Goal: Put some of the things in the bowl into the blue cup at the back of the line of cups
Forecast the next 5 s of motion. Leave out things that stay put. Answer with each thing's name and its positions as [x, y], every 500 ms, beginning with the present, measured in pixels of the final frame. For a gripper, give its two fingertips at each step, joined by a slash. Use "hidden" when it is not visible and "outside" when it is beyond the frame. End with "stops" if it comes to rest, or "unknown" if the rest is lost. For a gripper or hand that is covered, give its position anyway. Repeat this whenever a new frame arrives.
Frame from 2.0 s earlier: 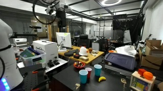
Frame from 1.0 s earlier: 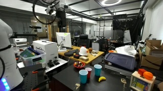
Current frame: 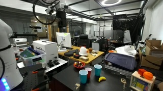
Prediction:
gripper: [64, 32]/[61, 33] [72, 39]/[68, 38] [75, 45]/[72, 43] [78, 48]/[75, 47] [78, 54]/[76, 52] [78, 59]/[77, 57] [80, 62]/[79, 60] [80, 61]/[80, 59] [80, 61]/[80, 61] [78, 62]/[79, 61] [79, 62]/[79, 60]

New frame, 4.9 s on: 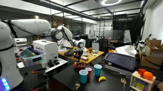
dark wrapped candy: [80, 64] [80, 64] [80, 64] [80, 64] [80, 64] [80, 64] [80, 64] [80, 64] [80, 64] [82, 61] [86, 55]
gripper: [79, 62]/[79, 60] [79, 62]/[80, 60] [80, 63]/[80, 61] [81, 63]/[82, 61] [81, 63]/[82, 61] [80, 63]/[81, 60] [79, 63]/[81, 61] [79, 64]/[80, 62] [80, 64]/[81, 62] [82, 61]/[82, 59] [86, 55]/[86, 54]

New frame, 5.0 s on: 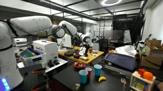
dark wrapped candy: [86, 55] [93, 54] [97, 59] [96, 63] [95, 64] [96, 63] [95, 63] [95, 63] [96, 64] hidden hidden
gripper: [86, 55]/[86, 54] [94, 55]/[94, 54] [97, 59]/[98, 58] [95, 64]/[96, 62] [94, 65]/[95, 63] [96, 64]/[97, 63] [95, 64]/[96, 62] [95, 64]/[96, 62] [96, 65]/[98, 62] [96, 64]/[98, 61] [95, 62]/[96, 58]

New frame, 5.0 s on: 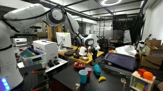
gripper: [95, 62]/[96, 58] [91, 63]/[92, 60] [92, 63]/[92, 60] [93, 64]/[93, 62] [94, 65]/[94, 62] [94, 66]/[94, 64] [94, 65]/[94, 64] [95, 66]/[95, 65] [95, 66]/[95, 65] [94, 66]/[95, 65] [95, 64]/[95, 63]

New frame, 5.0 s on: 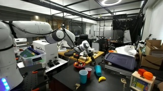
blue plastic cup: [98, 70] [98, 70] [98, 70] [98, 70] [98, 71] [99, 72] [99, 71] [97, 67] [98, 62] [99, 63] [99, 64]
gripper: [95, 64]/[95, 63] [96, 65]/[96, 63] [97, 66]/[97, 64] [96, 67]/[96, 65] [96, 68]/[96, 66] [97, 68]/[97, 68] [96, 67]/[96, 67] [95, 64]/[95, 64] [96, 59]/[96, 59] [98, 60]/[98, 60] [97, 61]/[97, 61]

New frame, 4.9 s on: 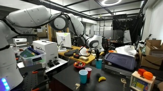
blue plastic cup: [99, 64] [95, 66] [93, 67] [93, 65] [94, 64] [95, 65] [96, 66] stops
gripper: [98, 61]/[98, 61] [93, 63]/[93, 63] [92, 65]/[92, 65] [92, 63]/[92, 63] [93, 62]/[93, 62] [95, 62]/[95, 62] [95, 64]/[95, 64] [95, 66]/[95, 65] [94, 65]/[95, 61] [90, 61]/[91, 56] [82, 59]/[82, 55]

